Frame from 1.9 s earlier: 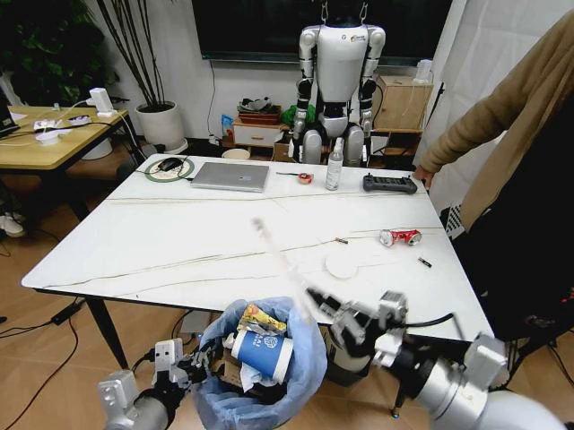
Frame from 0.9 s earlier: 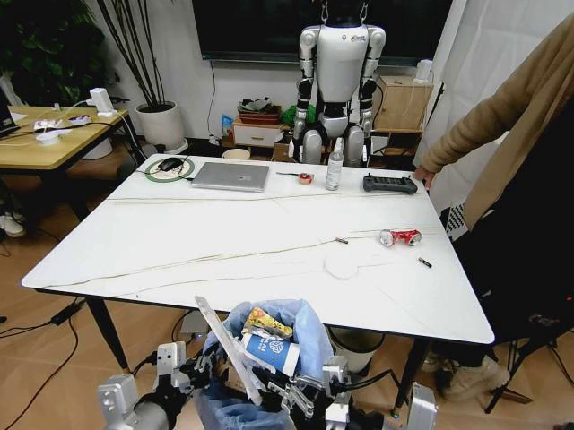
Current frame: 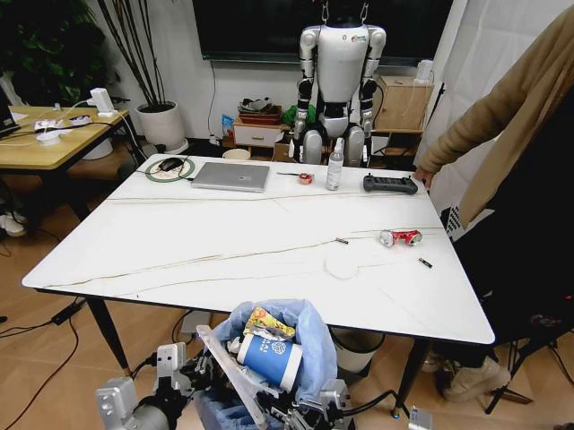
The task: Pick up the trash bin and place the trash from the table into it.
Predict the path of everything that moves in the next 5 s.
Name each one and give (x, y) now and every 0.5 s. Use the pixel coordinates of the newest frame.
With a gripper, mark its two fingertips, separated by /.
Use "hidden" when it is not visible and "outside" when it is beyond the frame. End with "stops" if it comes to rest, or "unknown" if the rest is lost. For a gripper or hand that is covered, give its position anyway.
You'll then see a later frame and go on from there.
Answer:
robot's right gripper: (263, 397)/(263, 397) (265, 398)/(265, 398) (275, 387)/(258, 401) (296, 365)/(264, 393) (341, 266)/(307, 276) (369, 240)/(337, 243) (414, 243)/(386, 244) (434, 258)/(407, 259) (437, 265)/(410, 265) (428, 266)/(415, 266) (422, 269)/(422, 269)

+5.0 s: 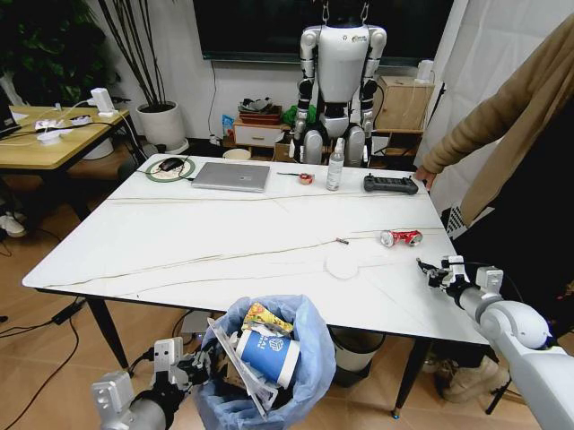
small black battery: (421, 262) (394, 248) (324, 262) (278, 309) (281, 313) hidden hidden hidden hidden hidden hidden
robot's right gripper: (422, 269)/(422, 269) (399, 251)/(399, 251) (324, 262)/(324, 262) (283, 315)/(283, 315) (287, 316)/(283, 319) (304, 290)/(284, 304) (349, 232)/(320, 239) (351, 218)/(325, 222) (349, 229)/(325, 236) (355, 233)/(332, 241) (351, 240)/(338, 244)

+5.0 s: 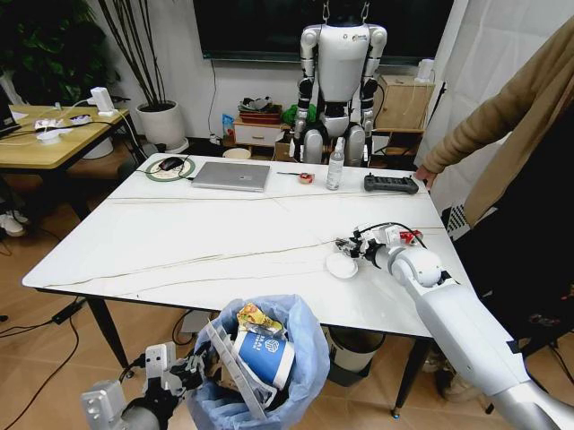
small black battery: (342, 241) (340, 240) (320, 218) (284, 257) (253, 300) hidden hidden hidden hidden hidden hidden
robot's right gripper: (351, 240)/(338, 244) (344, 244)/(344, 244) (332, 220)/(332, 220) (286, 264)/(286, 264) (261, 311)/(261, 311) (269, 296)/(255, 309) (309, 256)/(280, 272) (364, 224)/(334, 234) (405, 227)/(376, 236) (433, 233)/(404, 239) (434, 235)/(405, 240)

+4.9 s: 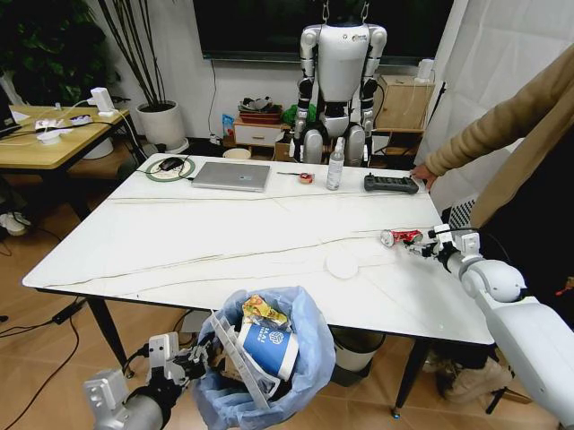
crushed red soda can: (401, 237) (401, 237) (397, 236) (395, 236) (392, 233) (383, 225) (366, 225) (319, 258) (273, 291) (236, 317) (240, 316)
robot's right gripper: (436, 236)/(407, 241) (427, 233)/(399, 239) (421, 234)/(394, 239) (417, 234)/(390, 240) (412, 236)/(396, 239) (410, 236)/(398, 238) (386, 218)/(373, 222) (306, 234)/(293, 243) (271, 292)/(258, 304) (264, 308)/(251, 321) (268, 302)/(255, 314)

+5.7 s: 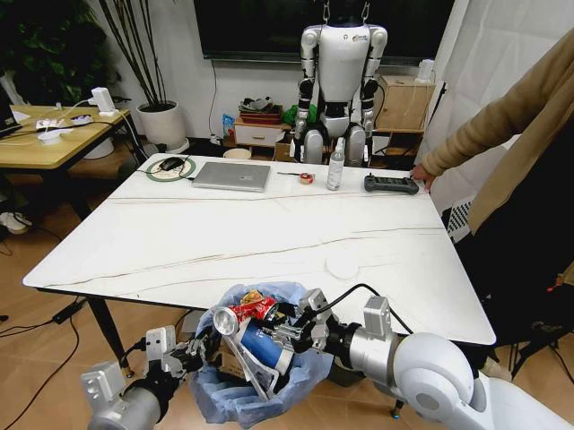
round white plastic lid: (342, 265) (342, 265) (342, 265) (342, 265) (342, 265) (342, 265) (342, 265) (341, 265) (341, 264) (332, 255) (322, 246)
robot's right gripper: (271, 309)/(259, 321) (276, 304)/(260, 319) (285, 300)/(257, 327) (303, 291)/(276, 319) (312, 281)/(284, 309) (335, 232)/(304, 246) (341, 246)/(314, 257) (345, 259)/(319, 271) (340, 266)/(325, 274) (335, 273)/(333, 274) (331, 266)/(331, 266)

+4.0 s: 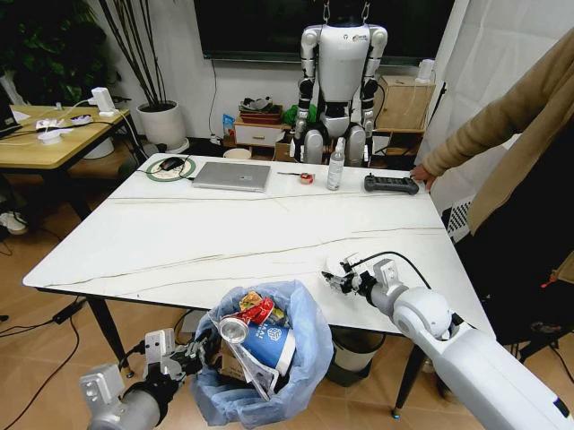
trash bin with blue liner: (262, 353) (261, 352) (260, 351) (259, 349) (254, 347) stops
clear plastic tray: (244, 357) (243, 355) (242, 354) (241, 353) (237, 348) (238, 348) (238, 348) (237, 349) (236, 349) stops
crushed red soda can: (248, 320) (247, 318) (246, 317) (245, 315) (239, 311) (240, 313) (241, 309) (242, 305) (241, 300) (239, 294) (238, 292)
round white plastic lid: (341, 264) (332, 255) (322, 246) (313, 236) (289, 279) (275, 299) (254, 306) (237, 312) (241, 316) (245, 319) (248, 323)
robot's right gripper: (340, 266)/(325, 274) (335, 273)/(333, 274) (331, 266)/(331, 266) (309, 249)/(308, 249) (280, 295)/(280, 296) (267, 315)/(266, 315) (246, 318)/(245, 319) (228, 328)/(227, 329) (235, 323)/(234, 324) (240, 323)/(239, 324) (242, 321)/(238, 324)

